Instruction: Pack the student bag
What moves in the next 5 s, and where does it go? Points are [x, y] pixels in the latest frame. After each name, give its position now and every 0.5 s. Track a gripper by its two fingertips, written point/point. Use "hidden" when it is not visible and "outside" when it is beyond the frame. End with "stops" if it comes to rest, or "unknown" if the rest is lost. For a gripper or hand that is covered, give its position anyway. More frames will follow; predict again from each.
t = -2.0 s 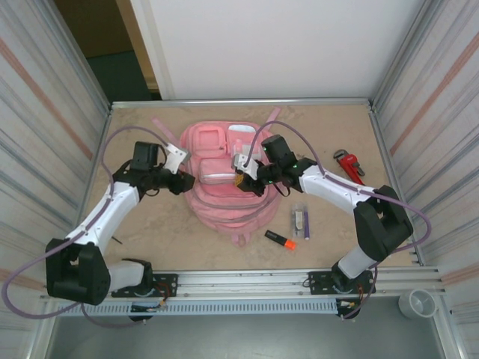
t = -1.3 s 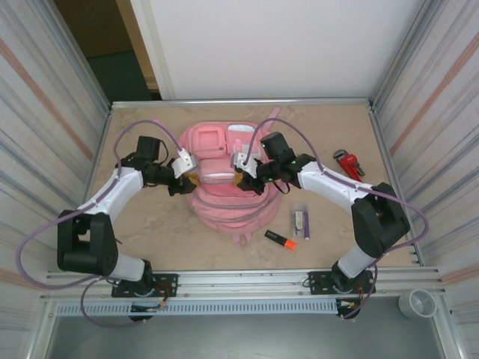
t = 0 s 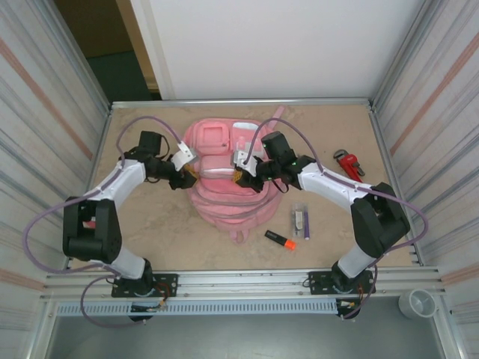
pink backpack: [232, 174] [234, 174] [231, 175] [228, 175] [225, 176] [225, 176] [225, 176] [225, 176] [225, 176] [225, 176] [221, 174]
clear plastic stationery case: [298, 221] [298, 221] [298, 221] [298, 221] [298, 221] [298, 221] [297, 221] [284, 217] [252, 205] [232, 191] hidden
robot's left gripper: [195, 173]/[198, 180] [206, 162]/[210, 183] [218, 168]/[218, 170] [208, 161]/[209, 162] stops
robot's right gripper: [232, 180]/[233, 179] [228, 173]/[228, 172] [228, 172]/[229, 167] [280, 191]/[298, 188] [287, 216]/[305, 217] [286, 214]/[304, 215] [285, 216]/[302, 216] [282, 218]/[294, 218] [255, 204]/[265, 200] [223, 190]/[228, 182] [219, 179]/[223, 169]

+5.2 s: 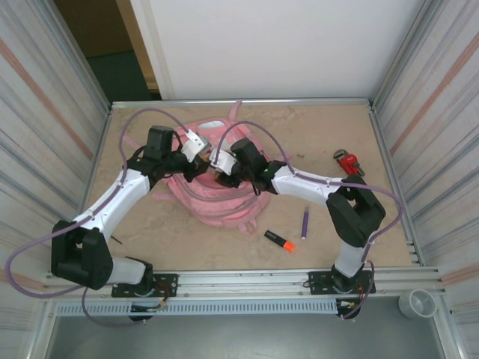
purple pen: [305, 223] [305, 223] [305, 223] [305, 223] [305, 223] [305, 223] hidden hidden hidden hidden [228, 173]
robot's right gripper: [217, 175]/[222, 164] [211, 171]/[221, 153] [217, 182]/[230, 164] [224, 175]/[240, 166] [286, 187]/[303, 188] [302, 222]/[313, 224] [297, 213]/[300, 213] [232, 185]/[234, 183] [228, 175]/[228, 172] [225, 172]/[228, 162] [255, 195]/[265, 186]

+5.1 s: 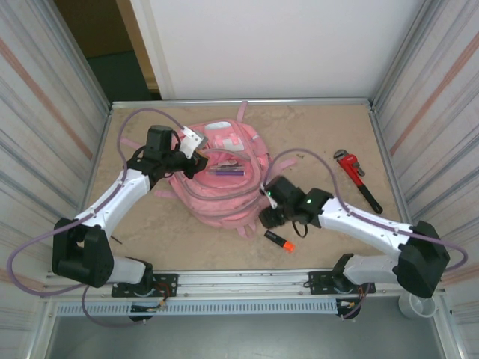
orange and black highlighter: [279, 241] [280, 240] [275, 233] hidden [222, 177] [224, 177] [228, 179] hidden hidden hidden hidden
robot's left gripper: [207, 158]/[209, 160] [207, 158]/[209, 160] [207, 158]/[209, 160] [208, 159]/[210, 160] [207, 158]/[209, 159] [210, 158]/[211, 160] [217, 172]/[219, 174] [225, 182]/[236, 192] [198, 172]/[209, 171] [195, 190]/[207, 185] [207, 194]/[211, 192]
robot's right gripper: [265, 217]/[276, 210] [275, 242]/[286, 237] [272, 231]/[277, 229] [232, 179]/[234, 174] [215, 173]/[217, 162] [230, 174]/[237, 162] [249, 166]/[258, 163] [266, 165]/[275, 163] [232, 199]/[240, 197] [205, 208]/[213, 207] [217, 204]/[224, 203]

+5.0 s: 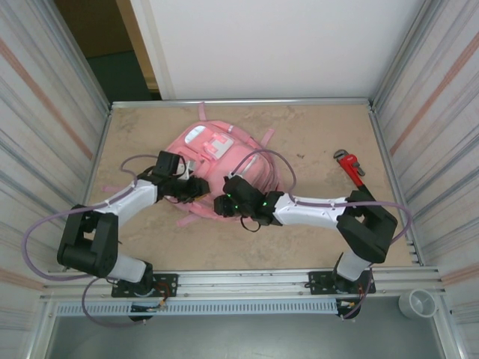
robot's left gripper: [207, 194]/[211, 192] [210, 193]/[211, 193] [211, 193]/[211, 193] [211, 193]/[212, 193] [206, 192]/[207, 191] [203, 193]/[208, 190] [208, 191]/[220, 198] [222, 192]/[230, 204] [235, 196]/[235, 198] [227, 203]/[227, 204] [227, 202]/[227, 204]
robot's right gripper: [217, 204]/[224, 204] [215, 206]/[224, 207] [211, 210]/[219, 210] [220, 211]/[220, 211] [232, 212]/[233, 212] [246, 203]/[246, 203] [240, 202]/[240, 202] [242, 199]/[242, 199] [244, 198]/[244, 198] [267, 183]/[267, 183] [243, 202]/[249, 198]

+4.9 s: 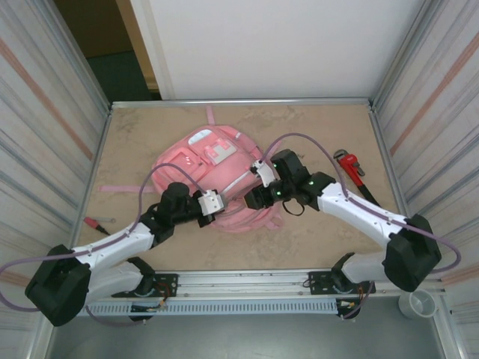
pink backpack: [217, 178] [217, 178] [218, 180] [218, 185] [214, 188] [212, 190] [212, 189] [213, 188] [226, 186] stops
robot's left gripper: [227, 203]/[227, 204] [227, 203]/[227, 204] [225, 202]/[225, 204] [218, 197]/[224, 212] [235, 189]/[242, 208] [234, 201]/[234, 203] [226, 199]/[226, 201] [232, 200]/[232, 202] [236, 203]/[236, 205] [228, 205]/[229, 206] [228, 204]/[228, 206]
robot's right gripper: [245, 200]/[250, 196] [236, 206]/[241, 201] [244, 199]/[244, 199] [264, 181]/[264, 181] [251, 196]/[251, 196] [252, 193]/[253, 193] [242, 186]/[242, 186] [253, 189]/[253, 189] [282, 180]/[282, 180] [257, 194]/[264, 188] [251, 202]/[252, 193]

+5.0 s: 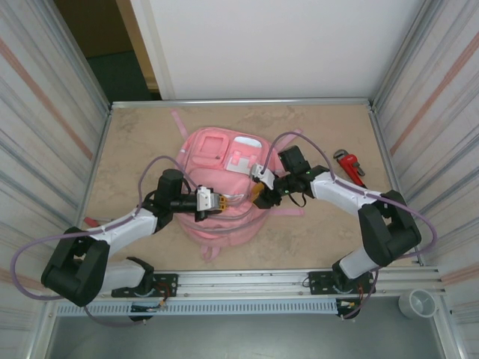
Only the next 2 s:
robot's left gripper: [228, 204]/[228, 206] [230, 205]/[230, 207] [224, 173]/[232, 193] [130, 172]/[157, 169] [146, 172]/[171, 173]
robot's right gripper: [251, 201]/[252, 193] [250, 198]/[251, 191] [287, 171]/[306, 164] [316, 171]/[342, 171] [321, 169]/[346, 172]

